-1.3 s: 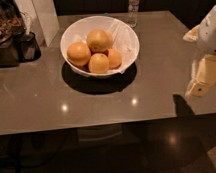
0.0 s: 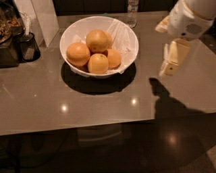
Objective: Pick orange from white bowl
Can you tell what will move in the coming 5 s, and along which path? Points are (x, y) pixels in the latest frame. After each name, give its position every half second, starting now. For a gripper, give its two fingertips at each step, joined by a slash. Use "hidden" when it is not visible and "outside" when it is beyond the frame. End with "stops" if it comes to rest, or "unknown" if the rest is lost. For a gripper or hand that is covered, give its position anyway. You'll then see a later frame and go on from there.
robot gripper with beige fingers: (162, 74)/(156, 29) (153, 70)/(146, 27) (143, 66)/(136, 24) (135, 62)/(127, 23) (128, 59)/(121, 23) (121, 55)/(115, 24) (116, 51)/(111, 29) (111, 50)/(107, 32) (106, 53)/(102, 29) (102, 52)/(97, 28) (99, 51)/(93, 27)

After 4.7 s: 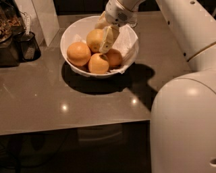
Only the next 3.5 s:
yellowish orange: (98, 41) (98, 41) (98, 41) (98, 41) (99, 41) (103, 39) (112, 34) (119, 29)
robot gripper with beige fingers: (101, 52)/(96, 27) (98, 51)/(92, 28) (96, 53)/(90, 30) (95, 54)/(91, 32) (96, 53)/(94, 32) (100, 51)/(98, 31) (109, 47)/(106, 24) (115, 44)/(113, 19)

